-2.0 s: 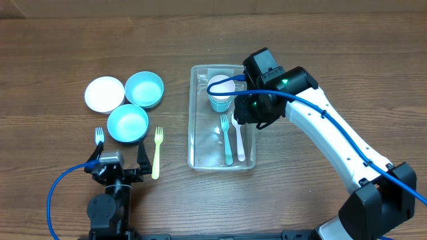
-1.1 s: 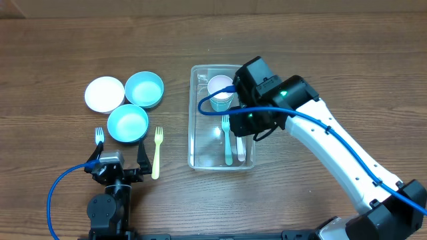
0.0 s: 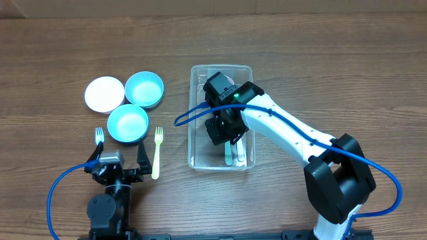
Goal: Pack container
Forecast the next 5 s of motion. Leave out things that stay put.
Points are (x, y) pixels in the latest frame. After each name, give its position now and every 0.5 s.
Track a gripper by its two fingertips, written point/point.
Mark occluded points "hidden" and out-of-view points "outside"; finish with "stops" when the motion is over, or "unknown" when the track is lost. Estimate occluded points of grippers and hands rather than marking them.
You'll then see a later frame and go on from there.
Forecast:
robot's right gripper: (218, 138)/(218, 138) (218, 150)/(218, 150) (217, 149)/(217, 149) (214, 148)/(214, 148) (218, 142)/(218, 142) (221, 138)/(221, 138) (222, 141)/(222, 141) (223, 148)/(223, 148) (229, 149)/(229, 149) (221, 141)/(221, 141) (244, 90)/(259, 84)

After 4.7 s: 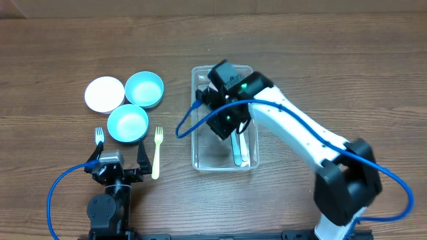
robot's left gripper: (104, 143)/(140, 140) (104, 143)/(140, 140) (104, 143)/(140, 140) (106, 139)/(143, 139) (100, 137)/(141, 136) (134, 124)/(145, 122) (145, 121)/(157, 122) (139, 130)/(152, 132) (139, 126)/(147, 127) (142, 130)/(147, 131) (143, 129)/(143, 129)
robot's right gripper: (215, 129)/(215, 129) (294, 79)/(328, 81) (320, 77)/(354, 86) stops

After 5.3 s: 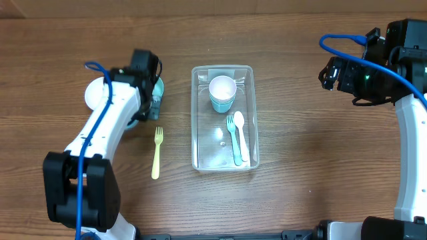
light blue bowl: (125, 111) (160, 102) (206, 129) (209, 132) hidden (223, 148) stops
robot's left gripper: (140, 114)/(140, 114) (180, 108)/(180, 108) (228, 132)/(229, 132) (230, 141)/(230, 141) (232, 144)/(233, 145) (231, 142)/(233, 144) (229, 141)/(229, 142) (225, 137)/(225, 137) (220, 139)/(220, 139) (215, 145)/(216, 145) (212, 142)/(212, 142)

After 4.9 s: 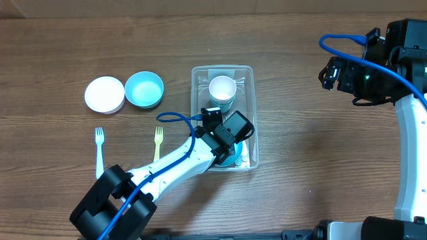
light blue bowl: (223, 147) (223, 147) (223, 147) (222, 145) (218, 139) stops
teal bowl: (144, 89) (144, 89) (144, 89) (144, 89) (144, 89) (144, 89) (144, 89) hidden (144, 89) (140, 83) (133, 69)
robot's left gripper: (213, 142)/(213, 142) (207, 138)/(207, 138) (208, 137)/(208, 137) (212, 140)/(212, 140) (205, 131)/(205, 131) (204, 132)/(204, 132) (162, 112)/(186, 107) (134, 87)/(162, 90) (143, 96)/(164, 104) (152, 96)/(155, 97) (148, 68)/(148, 68)

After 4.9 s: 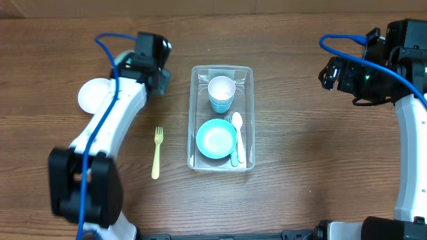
teal bowl: (133, 69) hidden hidden (217, 137) stops
white bowl: (98, 97) (98, 97) (98, 97) (98, 97) (98, 97) (98, 97) (98, 97) (99, 98) (101, 106) (134, 79) hidden
robot's left gripper: (149, 75)/(151, 75) (201, 106)/(201, 106) (237, 139)/(237, 139) (237, 142)/(240, 143) (227, 140)/(228, 141) (110, 98)/(137, 90) (108, 96)/(131, 91) (111, 104)/(127, 102) (120, 104)/(120, 104) (156, 78)/(156, 78) (236, 126)/(236, 126)

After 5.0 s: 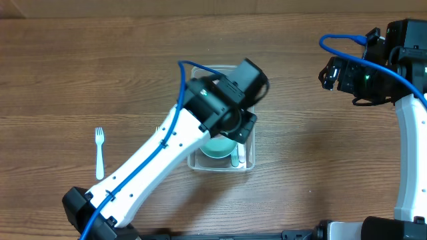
yellow plastic fork: (157, 153) (157, 153) (157, 153) (157, 153) (157, 153) (157, 153) (157, 153) (164, 140) (177, 119) (194, 111) (218, 123)
robot's left gripper: (236, 126)/(236, 126) (235, 142)/(236, 142) (223, 136)/(240, 143) (159, 128)/(184, 127) (150, 149)/(170, 143) (146, 151)/(165, 146) (147, 158)/(166, 155) (155, 155)/(158, 155) (157, 126)/(159, 126) (207, 107)/(211, 107) (243, 116)/(248, 116)

